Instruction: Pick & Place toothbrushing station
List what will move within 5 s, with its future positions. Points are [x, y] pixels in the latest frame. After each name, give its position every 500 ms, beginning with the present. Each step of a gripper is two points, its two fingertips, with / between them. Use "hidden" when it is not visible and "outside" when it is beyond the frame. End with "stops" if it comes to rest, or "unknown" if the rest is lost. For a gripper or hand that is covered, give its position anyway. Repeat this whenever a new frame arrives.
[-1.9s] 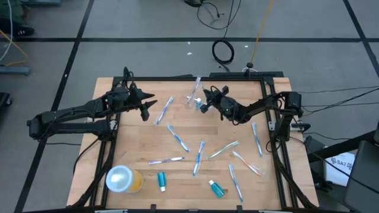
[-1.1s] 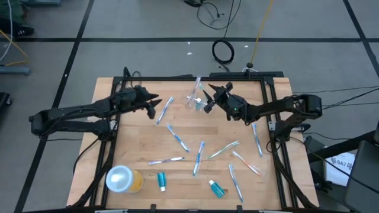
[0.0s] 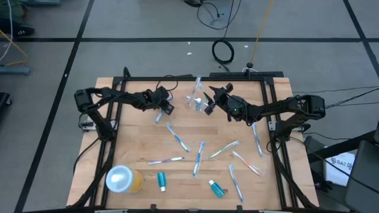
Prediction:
blue wrapped toothbrush: [164, 110] [164, 109] [172, 99] [180, 87] [188, 83] [191, 88] stops
robot's left gripper: [164, 101]/[167, 104] [165, 102]/[166, 103] [174, 94]/[174, 94] [182, 81]/[182, 81] [188, 78]/[188, 78] [193, 83]/[193, 83] [188, 87]/[188, 88] [187, 89]/[187, 90] [184, 89]/[187, 92] [193, 114]/[193, 121] [173, 119]/[172, 126]
robot's right gripper: [204, 92]/[209, 87] [204, 92]/[209, 87] [204, 92]/[209, 87] [204, 92]/[209, 87] [204, 92]/[209, 87] [204, 92]/[209, 87] [204, 93]/[209, 88] [217, 104]/[221, 99] [224, 112]/[229, 107] [224, 113]/[229, 107] [210, 116]/[212, 110]

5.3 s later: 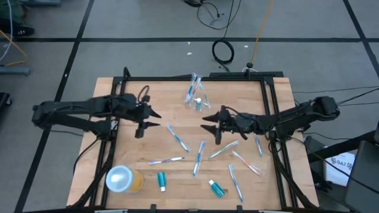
teal tube with white cap: [217, 189] [217, 189] [217, 189] [217, 189] [217, 189] [217, 189] [217, 189] [220, 187] [215, 167] [204, 136] [193, 104]
robot's left gripper: [161, 118]/[160, 125] [161, 116]/[161, 124] [165, 116]/[163, 123] [169, 112]/[167, 119] stops
robot's right gripper: [201, 125]/[203, 119] [187, 150]/[188, 144] [195, 168]/[198, 164] [203, 184]/[207, 179] [209, 183]/[214, 178] [211, 183]/[215, 179] [212, 184]/[215, 179] [213, 183]/[215, 180] [208, 175]/[209, 172] [190, 143]/[191, 140] [187, 98]/[189, 95]

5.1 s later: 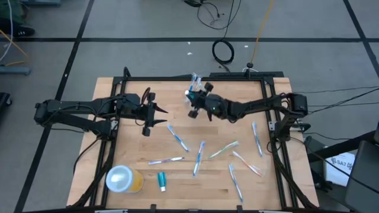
teal tube with white cap: [191, 98] [197, 93] [202, 95] [204, 97] stops
robot's right gripper: [187, 95]/[189, 91] [192, 90]/[194, 87] [199, 90]/[201, 88] [200, 91]/[203, 88] [199, 92]/[204, 88] [192, 106]/[196, 100] [208, 134]/[210, 127] [243, 131]/[249, 126] [252, 132]/[258, 129] [253, 132]/[259, 129] [252, 132]/[254, 131]

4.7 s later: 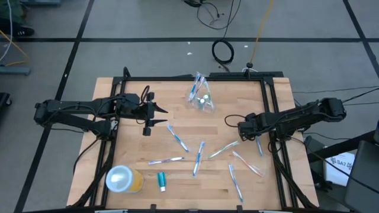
light blue wrapped toothbrush: [258, 140] [255, 139] [228, 110] [217, 102] [212, 98] [213, 95] stops
green wrapped toothbrush: [224, 150] [223, 150] [214, 150] stops
robot's left gripper: [168, 113]/[167, 120] [168, 113]/[167, 120] [168, 113]/[167, 120] [168, 113]/[167, 120] [169, 113]/[168, 121] [170, 114]/[170, 121] [170, 114]/[170, 121] [170, 114]/[170, 121] [170, 115]/[170, 122] [171, 124]/[174, 128] [169, 127]/[174, 129]
robot's right gripper: [252, 132]/[257, 130] [247, 131]/[248, 131] [209, 112]/[210, 112] [203, 95]/[203, 95] [206, 92]/[207, 91] [214, 90]/[214, 90] [214, 90]/[217, 90] [215, 87]/[219, 86] [206, 106]/[209, 101] [207, 101]/[211, 97] [211, 93]/[215, 89]

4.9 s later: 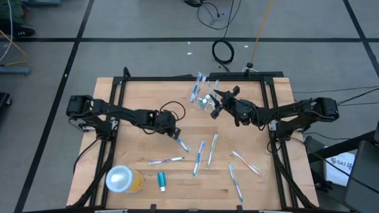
blue wrapped toothbrush: [178, 138] [178, 138] [177, 135] [179, 127] [184, 114] [189, 101] [193, 92] [195, 86] [193, 86] [190, 89] [190, 89]
robot's left gripper: [170, 129]/[175, 131] [167, 129]/[173, 130] [168, 125]/[173, 127] [169, 122]/[171, 123] [174, 120]/[175, 120] [190, 99]/[190, 99] [195, 81]/[195, 81] [194, 77]/[194, 77] [193, 76]/[193, 76] [188, 83]/[188, 83] [187, 82]/[189, 84]

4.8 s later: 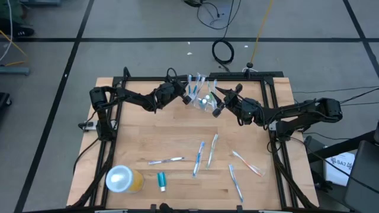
teal tube with white cap: [162, 181] [162, 181] [162, 181] [162, 181] [162, 181] [164, 180] [165, 180] [171, 167] [179, 145] [188, 124] [195, 114]
robot's left gripper: [188, 82]/[189, 83] [185, 84]/[189, 89] [180, 111]/[181, 118] [177, 150]/[176, 156] [171, 162]/[167, 169] [166, 172]/[160, 179] [167, 177]/[160, 184] [169, 172]/[165, 176] [175, 161]/[173, 165] [188, 121]/[188, 126] [194, 113]/[195, 118]
robot's right gripper: [212, 91]/[216, 87] [212, 92]/[216, 88] [212, 92]/[216, 88] [212, 92]/[216, 88] [212, 92]/[216, 88] [212, 93]/[215, 89] [210, 97]/[214, 94] [209, 99]/[212, 95] [206, 103]/[209, 99] [204, 114]/[204, 108] [201, 114]/[202, 109]

